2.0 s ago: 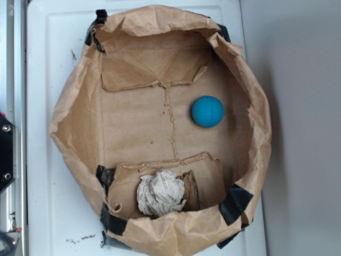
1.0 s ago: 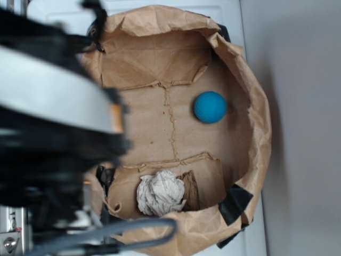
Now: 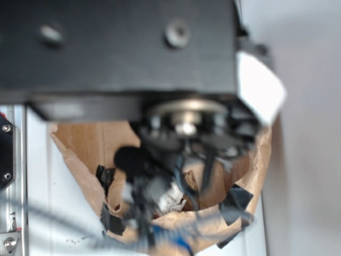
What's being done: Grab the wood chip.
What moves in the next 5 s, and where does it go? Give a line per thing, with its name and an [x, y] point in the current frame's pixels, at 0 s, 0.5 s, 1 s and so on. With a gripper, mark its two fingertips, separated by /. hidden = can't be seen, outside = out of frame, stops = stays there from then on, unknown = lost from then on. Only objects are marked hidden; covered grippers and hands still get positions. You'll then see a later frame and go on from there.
blue ball: hidden hidden hidden hidden [209, 109] [209, 109] [209, 109] hidden hidden [220, 126] hidden
crumpled white paper: [161, 194] [161, 194] [161, 194] [161, 194] [158, 194] [143, 191] [121, 188] [127, 191] [137, 195] [133, 197] [133, 193]
robot's right gripper: [162, 104]/[144, 172] [166, 89]/[147, 144] [181, 115]/[167, 163] [191, 143]/[183, 193] [188, 142]/[179, 189] [177, 130]/[162, 175] [166, 138]/[143, 179] [166, 138]/[143, 179] [194, 144]/[169, 184] [201, 158]/[170, 191] [213, 162]/[179, 191]

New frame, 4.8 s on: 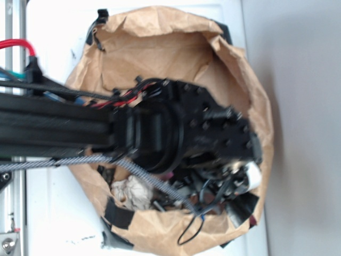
brown wood chip: hidden hidden hidden hidden [194, 188] [194, 188] hidden hidden hidden hidden [180, 165]
blue ball: hidden hidden hidden [221, 137] [197, 134] [179, 115] [174, 98] [176, 98] [176, 98] [176, 98] hidden
crumpled white paper: [133, 194] [133, 193] [133, 193] [129, 196] [124, 202] [123, 204] [124, 204] hidden hidden [125, 204] [125, 204]
robot's right gripper: [210, 163]/[177, 192] [213, 164]/[178, 191] [214, 167]/[177, 192] [206, 167]/[166, 187] [173, 192]/[125, 208] [173, 192]/[125, 208] [188, 200]/[140, 215] [213, 202]/[168, 216] [212, 196]/[173, 207] [199, 196]/[175, 204] [176, 164]/[154, 182]

